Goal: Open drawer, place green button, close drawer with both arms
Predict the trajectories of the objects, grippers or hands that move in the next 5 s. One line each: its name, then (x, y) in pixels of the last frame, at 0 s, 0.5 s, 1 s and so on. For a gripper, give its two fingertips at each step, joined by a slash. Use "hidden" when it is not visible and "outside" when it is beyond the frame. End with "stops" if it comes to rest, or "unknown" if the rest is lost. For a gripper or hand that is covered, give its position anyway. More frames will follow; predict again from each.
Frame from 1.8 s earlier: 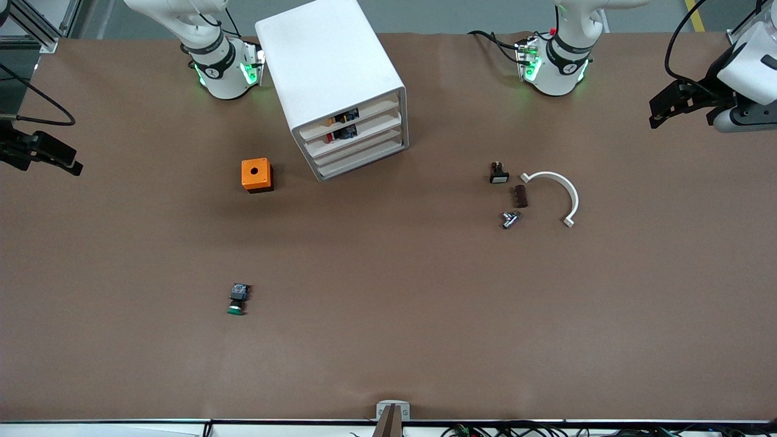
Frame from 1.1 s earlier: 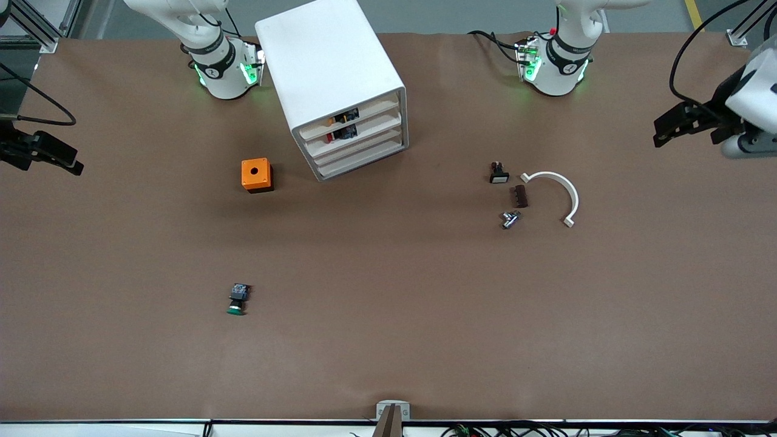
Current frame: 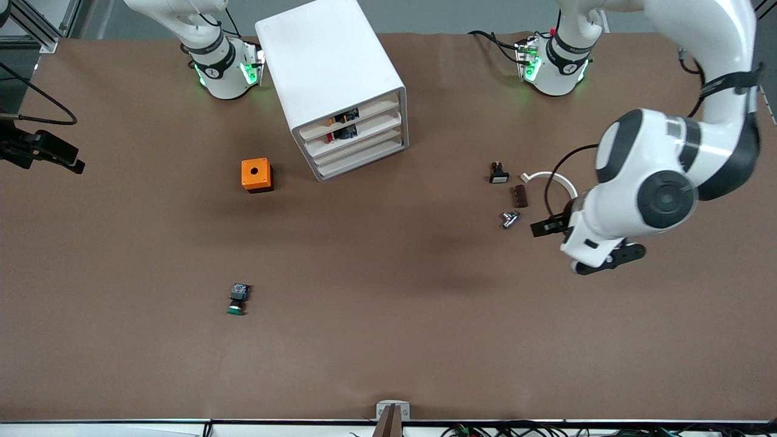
white drawer: (351, 134) (351, 134) (351, 134) (351, 134) (351, 134) (351, 134) (351, 134) (351, 135) (356, 144) (363, 159) (364, 160)
robot's left gripper: (539, 228)/(578, 216) (478, 234)/(507, 212) (437, 221)/(454, 190) (418, 207)/(422, 175) (388, 188)/(386, 161) (371, 165)/(367, 142) (366, 154)/(363, 137) (362, 142)/(362, 138) (371, 159)/(370, 155) (379, 182)/(377, 174) (394, 213)/(388, 187)
robot's right gripper: (32, 165)/(81, 169) (32, 164)/(81, 169) (34, 163)/(82, 167) (35, 162)/(83, 166) (35, 161)/(84, 165) (36, 161)/(84, 165) (35, 161)/(83, 165) (33, 161)/(82, 165) (34, 161)/(82, 165) (40, 164)/(89, 165) (74, 193)/(119, 189)

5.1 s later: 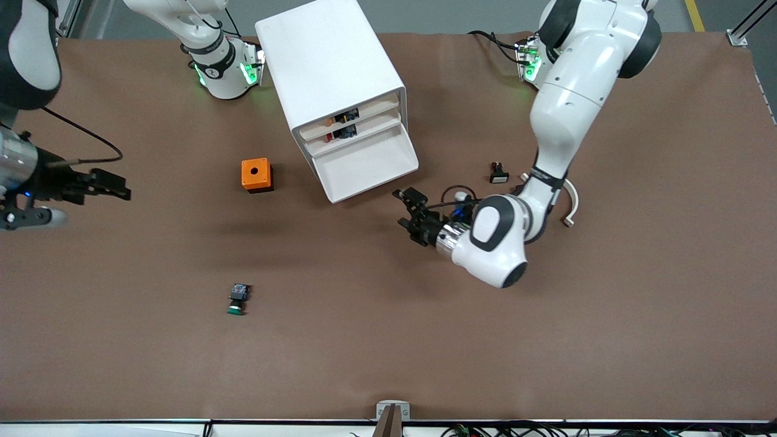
green push button: (239, 299) (239, 299) (239, 299) (239, 299) (240, 299) (243, 303) (249, 277) (288, 229) (342, 187) (352, 184) (360, 181)
robot's left gripper: (399, 219)/(394, 193) (441, 248)/(437, 219) (466, 254)/(463, 223) (464, 252)/(461, 221) (465, 250)/(462, 219) (462, 249)/(461, 217) (468, 253)/(469, 219) (477, 252)/(481, 215) (475, 252)/(485, 215) (452, 243)/(467, 209) (427, 240)/(445, 210)
robot's right gripper: (85, 200)/(129, 196) (156, 244)/(193, 247) (201, 275)/(233, 284) (220, 284)/(248, 294) (239, 284)/(254, 290) (245, 287)/(256, 292) (255, 256)/(267, 262) (297, 209)/(308, 220) (344, 173)/(352, 185) (364, 164)/(371, 176) (364, 167)/(374, 184)

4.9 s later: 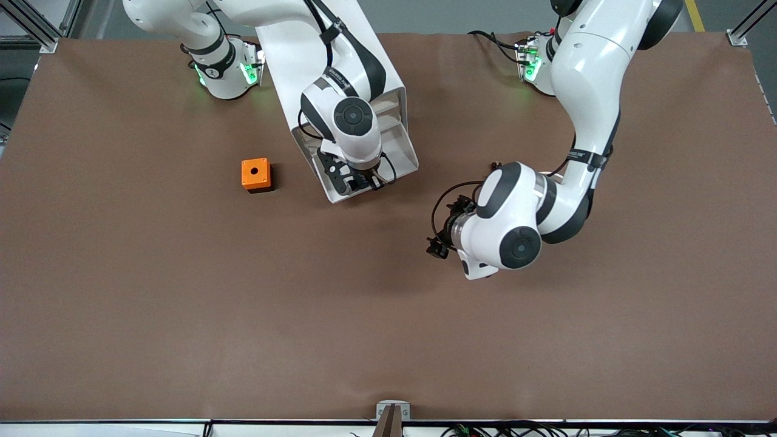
green push button: (361, 181) (359, 181) (358, 182) (355, 179) (351, 173) (346, 166) (344, 160) (342, 152) stops
white drawer: (364, 160) (364, 160) (364, 160) (362, 156) (359, 149) (355, 143) (353, 138) stops
robot's left gripper: (430, 239)/(448, 208) (408, 239)/(428, 212) (379, 223)/(404, 203) (362, 200)/(390, 186) (345, 172)/(373, 161) (341, 161)/(369, 152) (377, 217)/(407, 202) (460, 246)/(493, 225) (558, 236)/(597, 220) (628, 195)/(679, 185) (650, 141)/(704, 135)
robot's right gripper: (365, 167)/(373, 182) (342, 173)/(357, 203) (246, 208)/(271, 234) (129, 193)/(167, 207) (77, 169)/(121, 177) (63, 167)/(108, 172) (47, 168)/(91, 175) (34, 180)/(80, 185) (37, 177)/(83, 181) stops

